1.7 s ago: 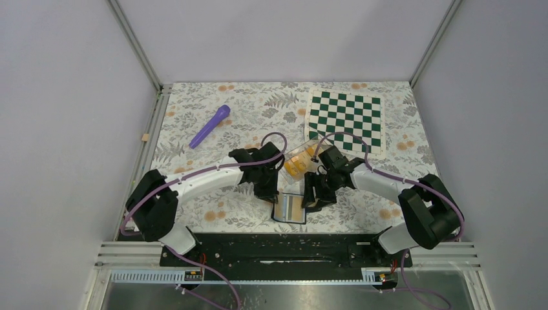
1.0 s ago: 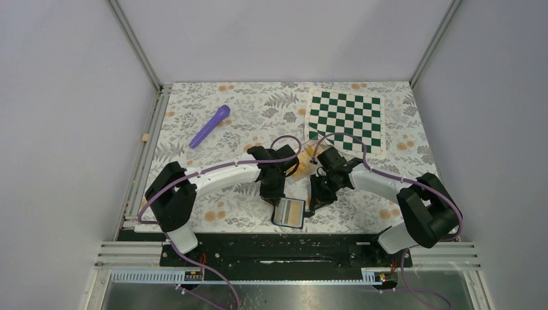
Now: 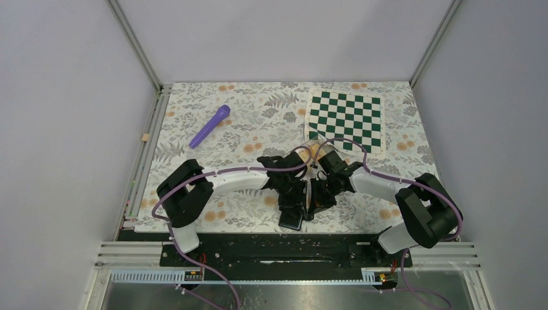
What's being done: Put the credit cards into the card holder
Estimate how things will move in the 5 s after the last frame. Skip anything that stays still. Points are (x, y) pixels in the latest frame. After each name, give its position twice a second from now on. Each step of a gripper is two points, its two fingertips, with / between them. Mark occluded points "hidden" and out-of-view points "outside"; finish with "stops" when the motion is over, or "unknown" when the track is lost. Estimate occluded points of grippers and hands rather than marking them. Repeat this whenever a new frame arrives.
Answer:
robot's left gripper: (297, 216)/(306, 216) (302, 219)/(310, 218) (305, 206)/(313, 205) (289, 211)/(290, 211) (288, 217)/(289, 217) (289, 216)/(290, 217) (296, 210)/(304, 210) stops
robot's right gripper: (309, 213)/(309, 213) (309, 212)/(309, 212) (309, 211)/(309, 211) (304, 209)/(304, 209) (299, 208)/(299, 208) (293, 206)/(298, 208) (293, 206)/(297, 208) (293, 206)/(298, 208) (294, 206)/(298, 208) (294, 206)/(299, 208) (294, 197)/(302, 200)

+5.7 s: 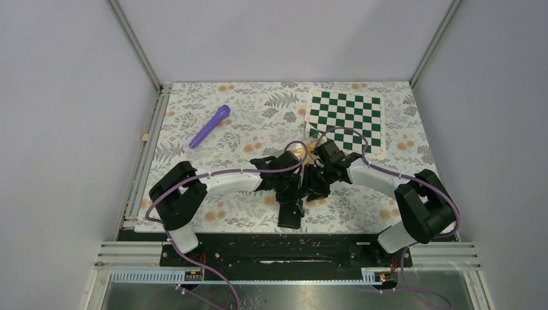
robot's right gripper: (298, 198)/(306, 200) (296, 198)/(305, 200) (296, 199)/(303, 201) (299, 204)/(299, 204) (302, 206)/(302, 206) (303, 206)/(303, 206) (303, 206)/(303, 206) (300, 205)/(300, 205) (297, 208)/(297, 208) stops

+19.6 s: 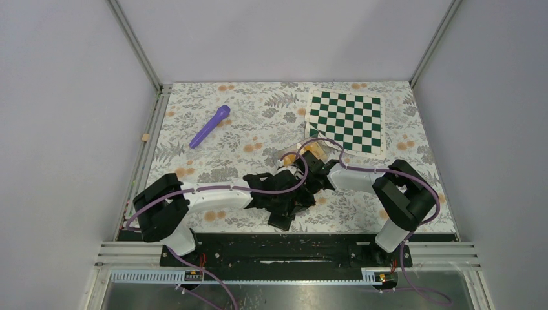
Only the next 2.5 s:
robot's left gripper: (284, 212)/(285, 212) (284, 212)/(284, 212) (273, 177)/(287, 177) (231, 172)/(239, 157) (175, 161)/(194, 146) (172, 165)/(194, 156)
robot's right gripper: (289, 214)/(289, 214) (289, 214)/(289, 214) (289, 198)/(298, 199) (325, 169)/(344, 178) (362, 158)/(386, 165) (363, 160)/(387, 163)

